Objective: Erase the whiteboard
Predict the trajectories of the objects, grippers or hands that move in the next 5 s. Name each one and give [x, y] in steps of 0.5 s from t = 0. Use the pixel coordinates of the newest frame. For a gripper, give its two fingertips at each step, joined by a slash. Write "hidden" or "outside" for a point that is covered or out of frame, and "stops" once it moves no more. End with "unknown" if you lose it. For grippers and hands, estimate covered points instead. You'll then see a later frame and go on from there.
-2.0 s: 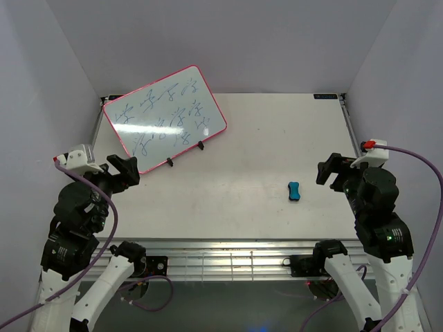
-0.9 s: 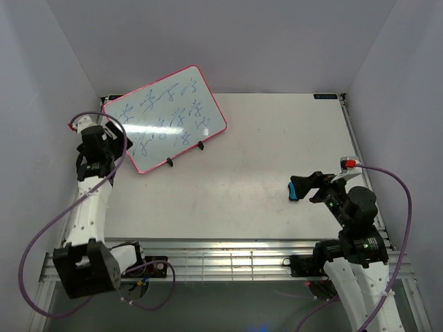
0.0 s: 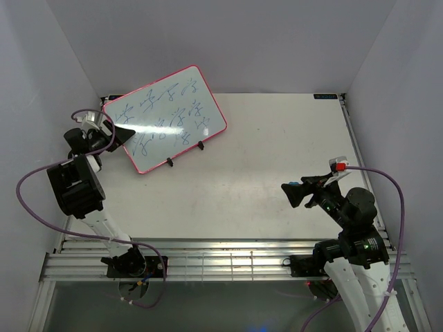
red-framed whiteboard: [165, 118] [165, 118] [165, 118] [165, 118] [166, 118] [166, 117] [167, 111] [191, 97] [189, 153] [206, 176] [213, 184]
robot's left gripper: [124, 137]/[133, 130] [131, 134]/[134, 131] [126, 130]/[126, 128] [131, 132]/[131, 131] [133, 129]/[133, 129] [133, 127]/[133, 126] [132, 119]/[132, 119] [152, 109]/[152, 109] [158, 150]/[159, 150] [172, 171]/[173, 171] [179, 178]/[179, 177]
robot's right gripper: [282, 184]/[301, 177] [279, 185]/[296, 176] [276, 186]/[294, 176] [275, 186]/[293, 175] [275, 186]/[292, 175] [275, 186]/[292, 175] [275, 185]/[293, 174] [282, 173]/[303, 172] [290, 166]/[313, 168] [291, 183]/[305, 183] [290, 187]/[301, 187]

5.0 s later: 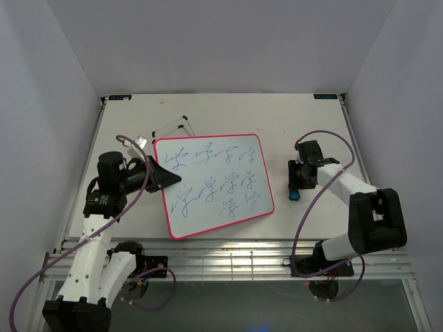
blue eraser: [294, 191] [294, 191] [257, 183] [210, 174] [179, 167] [184, 163] [189, 159] [192, 156] [178, 170] [209, 162] [218, 157]
robot's left gripper: [179, 178]/[179, 177] [179, 178]/[180, 178] [180, 177]/[181, 177] [183, 181]/[184, 181] [183, 183]/[183, 183] stops
robot's right gripper: [290, 187]/[300, 187] [290, 189]/[298, 189] [287, 182]/[293, 181] [197, 170]/[202, 165] [175, 166]/[180, 160] [177, 167]/[182, 161] [172, 173]/[176, 167] [194, 150]/[199, 145] [177, 173]/[181, 167] [253, 158]/[259, 156] [195, 155]/[199, 152]

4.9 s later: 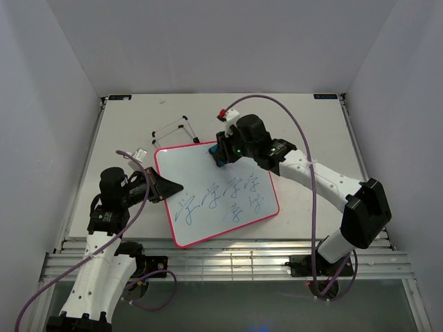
red-framed whiteboard: [216, 190] [216, 190] [216, 190] [216, 188] [214, 184] [212, 180] [211, 177] [210, 175] stops
blue eraser: [217, 156] [222, 160] [226, 165] [221, 172] [236, 162] [252, 152] [258, 145] [254, 141] [255, 138] [247, 151] [249, 159]
robot's left gripper: [182, 186]/[182, 186] [182, 186]/[182, 186] [182, 186]/[182, 186] [182, 186]/[182, 186] [181, 184]/[181, 184] [180, 181]/[180, 181] [180, 179]/[180, 179] stops
robot's right gripper: [214, 155]/[219, 152] [199, 153]/[203, 150] [255, 152]/[260, 151] [211, 176]/[215, 173] [259, 157]/[264, 157] [261, 150]/[265, 149] [256, 144]/[260, 143] [251, 139]/[256, 138] [255, 133]/[260, 133] [234, 154]/[238, 152] [195, 185]/[199, 181]

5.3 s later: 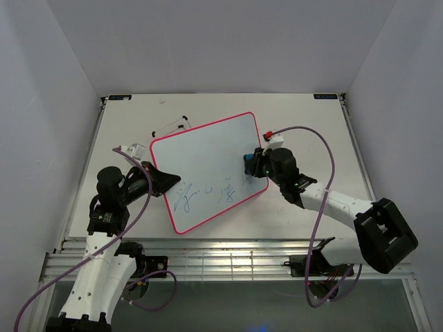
blue eraser: [250, 164] [234, 178] [210, 193] [217, 182] [180, 201] [185, 206] [195, 201] [180, 214] [174, 216] [182, 202] [189, 187]
robot's right gripper: [246, 162]/[251, 161] [236, 167]/[241, 165] [194, 196]/[198, 192] [219, 176]/[224, 173] [173, 203]/[177, 197] [181, 212]/[185, 207] [197, 195]/[203, 191] [165, 222]/[169, 216] [196, 191]/[201, 186] [200, 171]/[205, 167] [188, 182]/[193, 178]

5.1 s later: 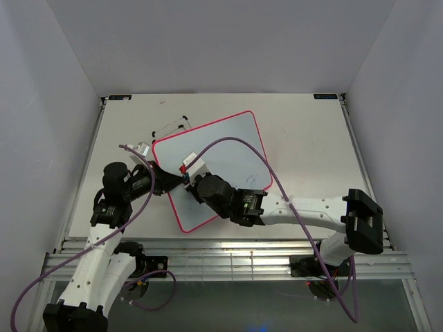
red-framed whiteboard: [212, 171] [212, 172] [213, 171] [214, 171] [216, 169] [217, 167] stops
blue eraser: [190, 185] [189, 191] [193, 206] [215, 205] [220, 199] [222, 196] [264, 175] [262, 172] [267, 169] [237, 185] [246, 188]
robot's right gripper: [188, 183]/[193, 178] [187, 189]/[192, 185] [170, 241]/[173, 235] [218, 191]/[223, 187] [211, 209]/[214, 204] [223, 191]/[226, 188] [264, 171]/[268, 170] [261, 170]/[265, 169] [268, 163]/[273, 163] [231, 184]/[234, 181] [253, 185]/[257, 184]

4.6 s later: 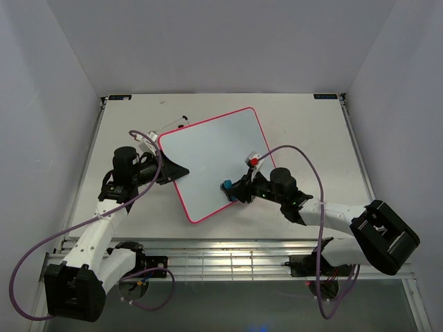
red-framed whiteboard: [218, 164] [218, 163] [216, 161] [214, 158] [213, 157] [215, 159] [216, 160] [219, 163] [221, 168] [213, 170] [207, 164]
blue eraser: [228, 190] [250, 187] [242, 191] [240, 191] [247, 192] [218, 206] [223, 195] [254, 178] [279, 174] [293, 164] [296, 169]
robot's left gripper: [187, 172]/[187, 171] [187, 172]/[188, 172] [186, 170]/[187, 170] [186, 170]/[186, 170] [186, 170]/[187, 170] [187, 172]/[187, 172] [187, 174]/[188, 174] [189, 176]/[190, 176] [191, 180]/[192, 180] [185, 184]/[186, 184] [180, 184]/[180, 184]
robot's right gripper: [227, 189]/[230, 185] [256, 185]/[261, 184] [238, 187]/[242, 185] [239, 188]/[243, 187] [247, 188]/[252, 188] [219, 206]/[222, 202] [214, 194]/[218, 190] [253, 175]/[258, 174] [276, 162]/[280, 163] [294, 153]/[299, 154] [295, 166]/[300, 167]

